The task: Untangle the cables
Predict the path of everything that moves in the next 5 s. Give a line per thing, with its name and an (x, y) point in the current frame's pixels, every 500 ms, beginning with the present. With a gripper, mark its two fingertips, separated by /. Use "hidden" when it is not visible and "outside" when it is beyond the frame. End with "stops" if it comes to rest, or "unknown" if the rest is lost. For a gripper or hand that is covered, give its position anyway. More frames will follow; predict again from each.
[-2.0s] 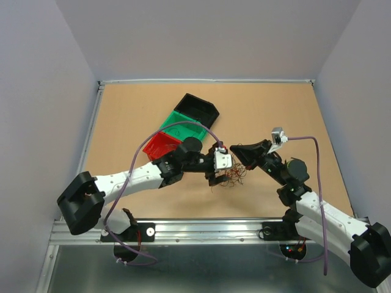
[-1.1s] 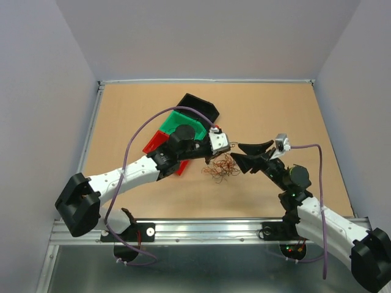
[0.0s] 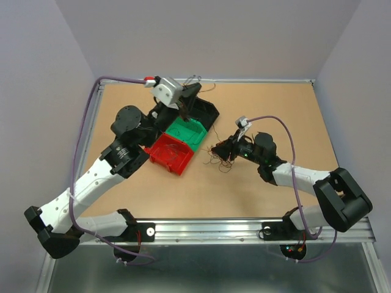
orange cable tangle: (220, 157) (235, 155) (245, 139) (261, 137) (280, 147) (285, 153) (283, 161) (274, 168) (259, 175) stops
thin black cable: (206, 113) (185, 102) (184, 101) (185, 102) (175, 101) (156, 101) (151, 98) (160, 93) (164, 95) (171, 92) (173, 90)
thin black cable: (221, 160) (235, 159) (246, 142) (262, 141) (283, 150) (289, 156) (287, 161) (275, 166) (257, 172) stops
robot's left gripper: (200, 83)/(200, 83) (166, 81)/(166, 81) (160, 87)/(160, 87) (159, 86)/(159, 86) (142, 82)/(142, 82) (126, 81)/(126, 81) (109, 81)/(109, 81) (147, 84)/(147, 84) (151, 78)/(151, 78) (164, 78)/(164, 78) (165, 72)/(165, 72)
robot's right gripper: (211, 149)/(215, 145) (229, 143)/(236, 142) (251, 136)/(261, 139) (277, 139)/(281, 142) (300, 150)/(300, 150) (310, 158)/(310, 158) (310, 163)/(310, 163) (282, 146)/(293, 154) (248, 147)/(266, 149) (241, 143)/(259, 142) (242, 141)/(259, 141)

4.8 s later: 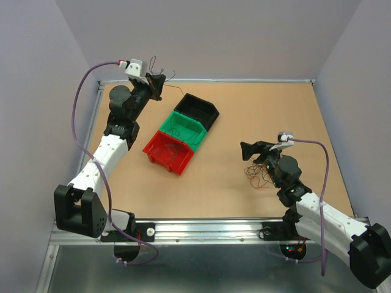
thin black cable: (173, 93) (174, 86) (174, 94) (171, 92) (172, 86) (176, 114) (184, 125) (188, 130) stops
robot's left gripper: (165, 76)/(165, 76) (165, 64)/(165, 64) (164, 79)/(164, 79) (161, 68)/(161, 68) (161, 58)/(161, 58) (174, 95)/(174, 95) (185, 112)/(185, 112) (191, 133)/(191, 133) (183, 127)/(186, 132) (177, 120)/(184, 128) (177, 124)/(184, 132)
robot's right gripper: (242, 141)/(260, 141) (242, 141)/(259, 141) (242, 140)/(259, 139) (241, 141)/(257, 139) (239, 142)/(255, 140) (239, 141)/(256, 138) (239, 141)/(256, 138) (238, 142)/(254, 139) (238, 142)/(254, 139) (254, 141)/(272, 146) (261, 143)/(279, 150)

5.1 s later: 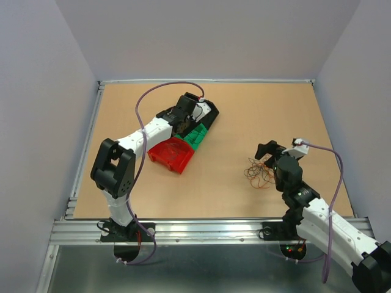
thin black cable: (188, 131) (188, 132) (188, 134) (187, 133) (185, 131) (183, 130) (181, 129) (181, 129) (180, 129) stops
robot's left gripper: (177, 123)/(184, 131) (180, 127)/(180, 127) (187, 116)/(194, 126) (191, 133)/(193, 135) (173, 122)/(173, 122) (173, 126)/(174, 126) (171, 118)/(176, 122) (171, 120)/(178, 126) (171, 107)/(186, 122) (213, 139)/(220, 158) (212, 138)/(220, 157)
robot's right gripper: (260, 144)/(278, 151) (259, 143)/(277, 151) (259, 143)/(277, 150) (257, 144)/(275, 151) (258, 143)/(275, 149) (254, 145)/(272, 150) (254, 145)/(272, 149) (253, 145)/(271, 150) (255, 147)/(274, 152) (262, 153)/(281, 162) (256, 158)/(256, 158)

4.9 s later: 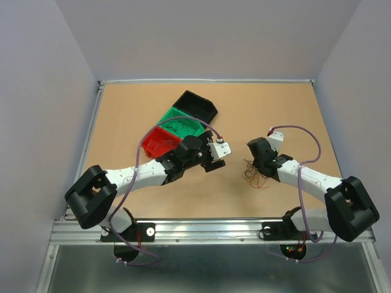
orange cable tangle: (256, 174) (243, 158) (237, 152) (236, 152) (238, 151) (245, 144) (237, 156) (234, 157) (236, 158) (244, 151) (257, 156)
thin black cable: (253, 171) (241, 160) (235, 155) (235, 155) (236, 155) (227, 138) (220, 146) (224, 153) (226, 153) (232, 145) (225, 143)
robot's left gripper: (213, 140)/(220, 158) (216, 141)/(222, 161) (215, 145)/(220, 162) (212, 150)/(215, 165) (217, 159)/(217, 159) (198, 129)/(198, 129) (209, 141)/(209, 141) (215, 150)/(215, 150) (215, 152)/(215, 152) (213, 148)/(213, 148) (203, 138)/(203, 138)
robot's right gripper: (260, 160)/(264, 161) (244, 143)/(244, 143) (240, 144)/(240, 144) (240, 144)/(240, 144) (240, 144)/(240, 144) (285, 143)/(285, 143) (277, 144)/(293, 153) (227, 166)/(239, 154) (219, 157)/(226, 149) (245, 134)/(245, 134) (291, 142)/(291, 142)

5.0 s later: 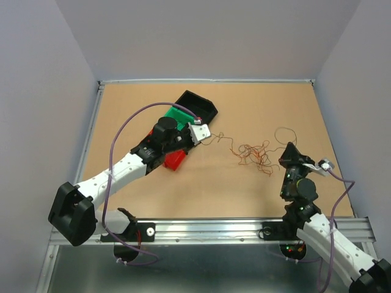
orange cable tangle: (257, 156) (248, 160) (247, 161) (243, 161) (236, 156) (243, 161) stops
thin black cable: (225, 143) (220, 143) (232, 142) (238, 114) hidden (191, 48) (203, 66) (198, 85) (197, 73) (188, 83) (172, 93)
robot's left gripper: (203, 138)/(203, 138) (201, 136)/(201, 136) (221, 134)/(221, 134) (229, 94)/(229, 94) outside (169, 17)/(169, 17) (191, 52)/(191, 52) (188, 80)/(188, 80) (180, 53)/(180, 53) (179, 82)/(179, 82) (161, 87)/(161, 87)
robot's right gripper: (291, 142)/(291, 142) (281, 144)/(293, 151) (229, 153)/(243, 145) (216, 140)/(222, 136) (241, 129)/(242, 129) (267, 134)/(268, 135) (265, 134)/(281, 140) (261, 136)/(276, 141) (258, 137)/(274, 141) stops

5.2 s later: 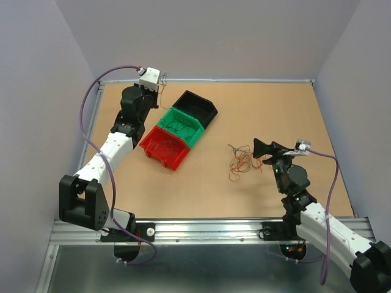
thin black cable: (166, 98) (179, 117) (183, 130) (182, 134) (182, 135) (182, 135) (182, 134) (181, 134) stops
red bin: (165, 148) (164, 150) (162, 153) stops
green bin: (181, 127) (180, 129) (179, 132) stops
robot's left gripper: (155, 88)/(155, 88) (178, 121)/(178, 121) (174, 130)/(174, 130) (169, 118)/(176, 125) (167, 118)/(176, 125) (172, 113)/(181, 122) (175, 119)/(175, 119) (171, 117)/(174, 120) (169, 109)/(177, 116) (177, 107)/(181, 110) (176, 116)/(176, 116)
robot's right gripper: (255, 138)/(271, 141) (249, 142)/(266, 143) (246, 144)/(262, 144) (242, 144)/(258, 143) (238, 146)/(254, 144) (237, 145)/(252, 144) stops

